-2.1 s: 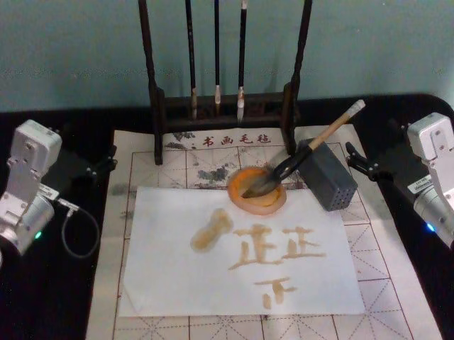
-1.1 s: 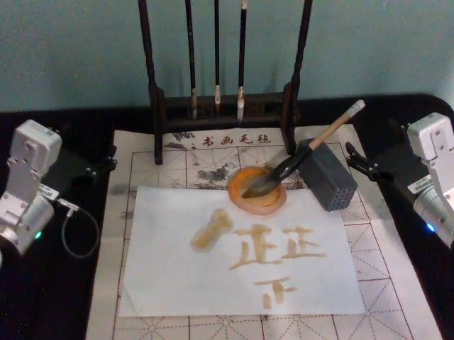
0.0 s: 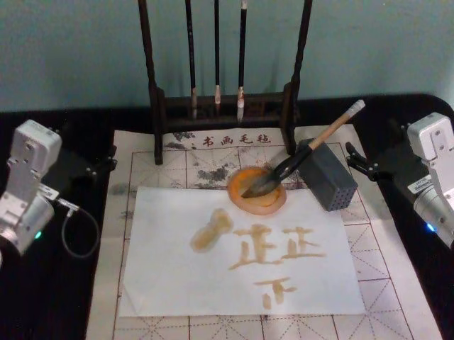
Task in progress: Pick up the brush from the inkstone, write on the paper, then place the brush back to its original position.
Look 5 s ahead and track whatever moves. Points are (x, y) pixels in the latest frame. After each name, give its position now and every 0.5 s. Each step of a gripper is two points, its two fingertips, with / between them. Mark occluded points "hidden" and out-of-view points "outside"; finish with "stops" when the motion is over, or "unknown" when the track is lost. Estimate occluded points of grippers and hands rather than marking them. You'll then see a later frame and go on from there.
robot's right gripper: (349, 144)/(390, 121) (349, 144)/(390, 121) (349, 144)/(390, 122) (345, 143)/(382, 136) (348, 126)/(375, 138) (342, 114)/(364, 134) (327, 113)/(349, 135) (323, 111)/(345, 132) (321, 112)/(343, 132) (321, 111)/(344, 132) (324, 114)/(340, 129)

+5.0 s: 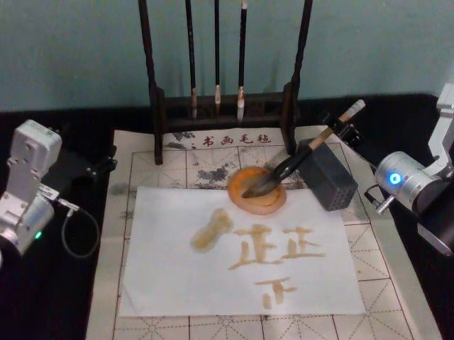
large calligraphy brush with wooden handle: (302, 152) (302, 152) (302, 152) (301, 145) (299, 133) (295, 128) (285, 154) (281, 189) (280, 211) (280, 223) (280, 235)
robot's right gripper: (324, 114)/(340, 129) (330, 119)/(336, 125) (331, 120)/(336, 124) (329, 110)/(334, 114) (320, 92)/(326, 94) (308, 86)/(315, 85) (293, 113)/(298, 108) (287, 154)/(290, 146) (285, 179)/(287, 171) (287, 191)/(289, 182) (282, 201)/(283, 192)

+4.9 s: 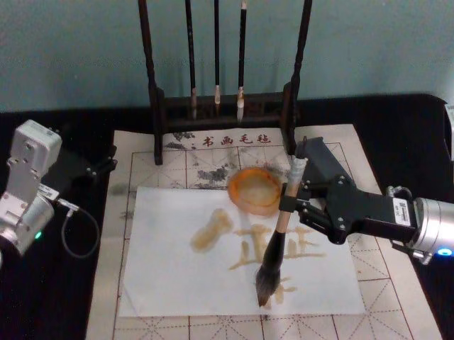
large calligraphy brush with wooden handle: (280, 233) (278, 241) (277, 241) (280, 241) (283, 241) (288, 241) (296, 241) (305, 241) (313, 240) (318, 239) (323, 236)
robot's right gripper: (283, 198)/(285, 189) (280, 207)/(281, 197) (279, 206)/(281, 197) (280, 205)/(282, 196) (285, 206)/(287, 197) (293, 207)/(295, 197) (302, 207)/(304, 198) (312, 210)/(315, 201) (322, 208)/(324, 199) (326, 206)/(329, 197) (332, 206)/(335, 197)

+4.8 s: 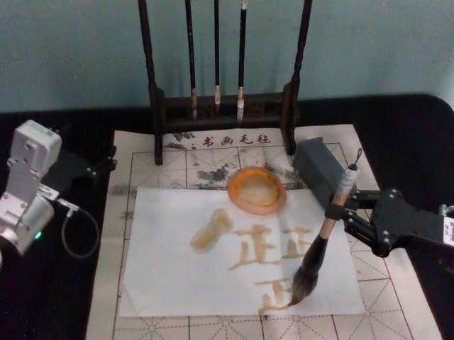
large calligraphy brush with wooden handle: (321, 238) (326, 232) (315, 185) (308, 144) (306, 127) (305, 129) (303, 133) (304, 137) (303, 142) (301, 148) (301, 150)
robot's right gripper: (330, 206)/(332, 197) (334, 199)/(337, 191) (329, 155)/(333, 148) (324, 98)/(329, 96) (330, 83)/(335, 85) (332, 91)/(336, 95) (329, 97)/(334, 102) (334, 104)/(338, 109) (333, 111)/(337, 116) (332, 116)/(336, 121) (330, 119)/(334, 124)

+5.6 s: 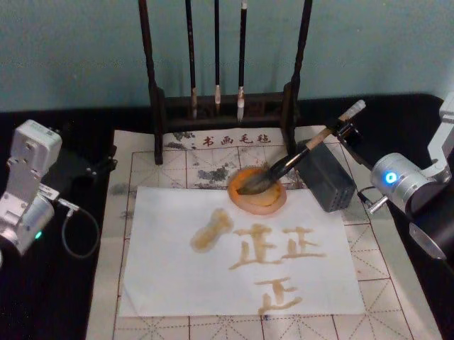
robot's right gripper: (331, 121)/(335, 127) (331, 123)/(335, 128) (331, 122)/(335, 128) (328, 120)/(336, 130) (324, 114)/(340, 135) (322, 112)/(342, 137) (326, 114)/(346, 140) (342, 131)/(363, 154) (335, 140)/(363, 151) (309, 167)/(345, 158) (306, 173)/(344, 159)

